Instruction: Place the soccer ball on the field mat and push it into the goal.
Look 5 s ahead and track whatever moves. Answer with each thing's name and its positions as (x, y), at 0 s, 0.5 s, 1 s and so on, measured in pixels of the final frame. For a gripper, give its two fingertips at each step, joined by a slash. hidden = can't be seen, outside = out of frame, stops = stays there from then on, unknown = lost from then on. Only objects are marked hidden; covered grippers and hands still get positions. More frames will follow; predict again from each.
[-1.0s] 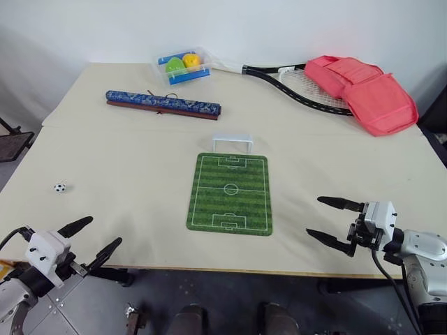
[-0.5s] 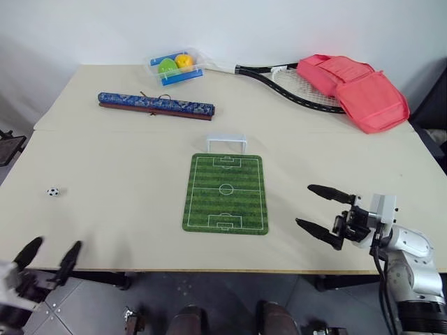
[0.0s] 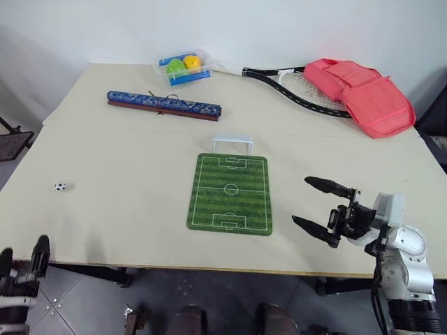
small black and white soccer ball: (60, 186) hidden (52, 191) (103, 175) (180, 170) (203, 196) (223, 219) (223, 213) stops
left gripper: (8, 248)/(45, 236) (24, 178)/(59, 170) (45, 186)/(73, 179) (103, 169)/(120, 170) (187, 165)/(192, 174) (212, 191)/(215, 201) (235, 216)/(237, 225) (237, 207)/(239, 229) (240, 206)/(242, 228) (198, 219)/(199, 231) (178, 239)/(179, 244)
right gripper: (305, 179)/(292, 216) (298, 189)/(291, 234) (292, 190)/(284, 233) (309, 193)/(298, 236) (334, 200)/(321, 241) (343, 208)/(331, 249) (351, 214)/(342, 255) (342, 218)/(332, 259) (337, 217)/(328, 257) (339, 210)/(332, 250) (340, 206)/(334, 247)

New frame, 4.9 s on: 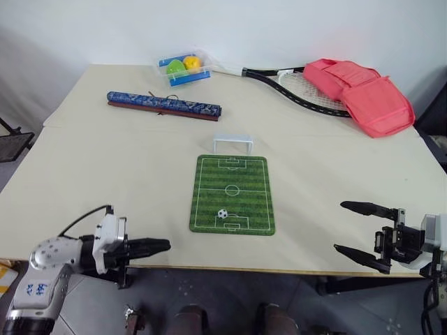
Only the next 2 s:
small black and white soccer ball: (223, 213) (223, 213) (223, 211) (213, 185) (203, 160)
left gripper: (169, 241)/(170, 246) (212, 228)/(214, 233) (231, 216)/(233, 220) (197, 210)/(199, 214) (163, 204)/(165, 208)
right gripper: (340, 203)/(334, 245) (340, 216)/(335, 255) (345, 234)/(339, 274) (335, 211)/(322, 246) (324, 187)/(304, 217)

